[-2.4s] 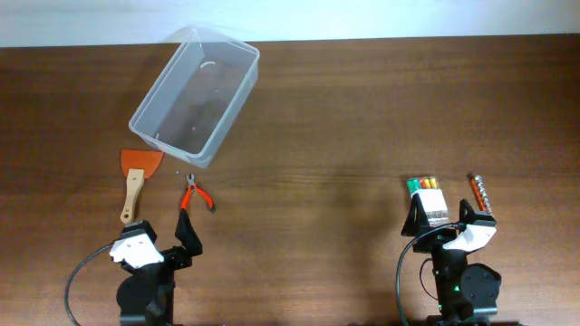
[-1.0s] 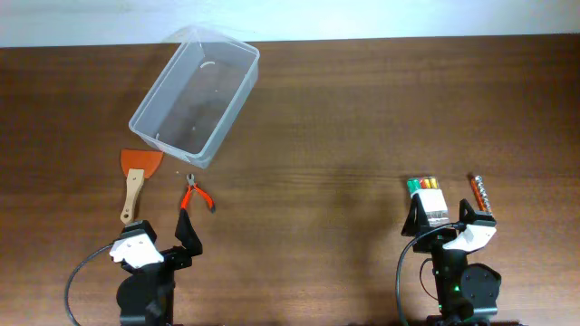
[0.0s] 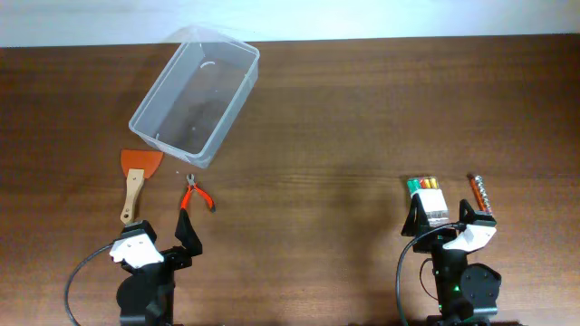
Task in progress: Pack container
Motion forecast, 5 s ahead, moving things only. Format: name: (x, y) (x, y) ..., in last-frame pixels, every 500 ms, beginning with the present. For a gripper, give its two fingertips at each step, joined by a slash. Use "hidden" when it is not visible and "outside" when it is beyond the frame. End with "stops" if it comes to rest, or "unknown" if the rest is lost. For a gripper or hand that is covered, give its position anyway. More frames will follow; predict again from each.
robot's left gripper: (139, 223)/(183, 211) (139, 223)/(183, 211) (139, 223)/(183, 211) (139, 223)/(183, 211) (139, 223)/(183, 211) (139, 223)/(183, 211) (140, 222)/(184, 210) (165, 201)/(210, 205) (162, 139)/(208, 132) (174, 142)/(215, 130) (151, 170)/(180, 137)

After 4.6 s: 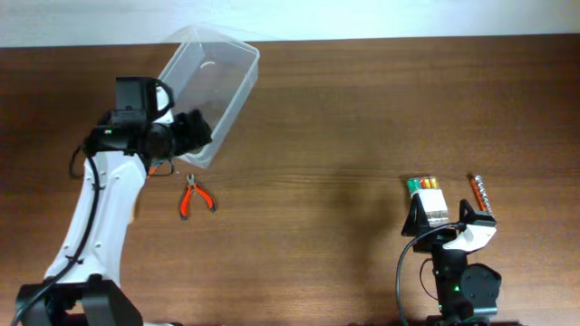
clear plastic container: (195, 97) (195, 97) (195, 97) (197, 97) (199, 98) (213, 90) (245, 68) (286, 96) (301, 137) (300, 152) (301, 162)
robot's left gripper: (174, 144)/(208, 129) (148, 172)/(176, 137) (171, 171)/(192, 138) (175, 161)/(187, 143) (176, 155)/(180, 150) (178, 148)/(179, 147) (186, 95)/(187, 94) (219, 130)/(220, 130) (228, 140)/(230, 139) (230, 167)/(232, 167) (231, 184)/(233, 184)

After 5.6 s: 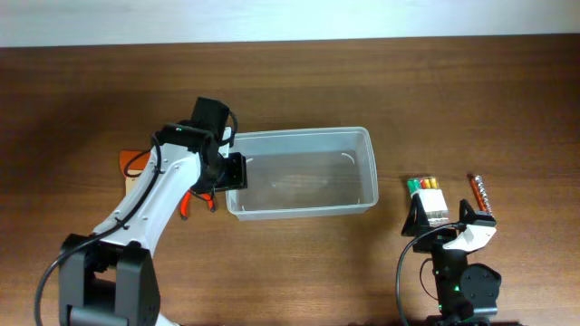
red-handled pliers: (196, 197) (196, 197) (196, 197) (196, 197) (196, 197) (197, 196) (198, 196) (196, 190) (186, 150) (213, 122) (269, 140)
robot's left gripper: (220, 185)/(245, 182) (188, 155)/(218, 147) (171, 184)/(208, 176) (168, 195)/(206, 194) (171, 199)/(202, 202) (174, 195)/(204, 200) (187, 198)/(194, 199) (189, 197)/(191, 198) (175, 150)/(178, 150) (197, 111)/(200, 112) (265, 133)/(267, 134)

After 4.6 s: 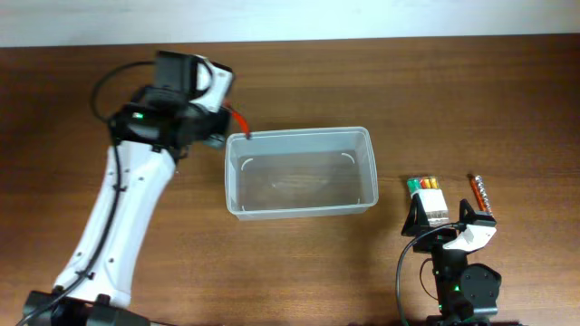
red-handled pliers: (224, 120) (280, 145) (287, 167) (289, 175) (290, 184) stops
robot's left gripper: (214, 116)/(216, 117) (271, 138)/(274, 139) (280, 162)/(283, 163) (280, 177)/(282, 178) (274, 175)/(289, 181) (252, 109)/(274, 117) (141, 124)/(176, 124) (113, 171)/(145, 168) (106, 205)/(140, 200) (115, 200)/(146, 199) (131, 197)/(142, 197)

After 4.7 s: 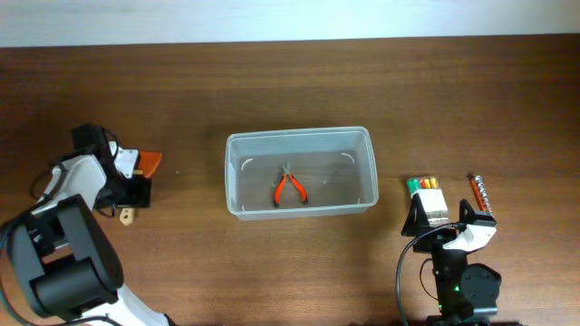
orange scraper with wooden handle: (138, 182) (134, 178) (131, 173) (153, 137) (253, 126) (319, 138) (320, 175) (310, 190) stops
robot's left gripper: (120, 202)/(150, 202) (132, 195)/(139, 195) (127, 188)/(134, 188) (123, 127)/(131, 127) (230, 97)/(237, 101) (313, 147)/(319, 154) (305, 175)/(310, 181) (297, 186)/(302, 193) (291, 164)/(313, 193) (164, 37)/(220, 44) (25, 97)/(79, 73)

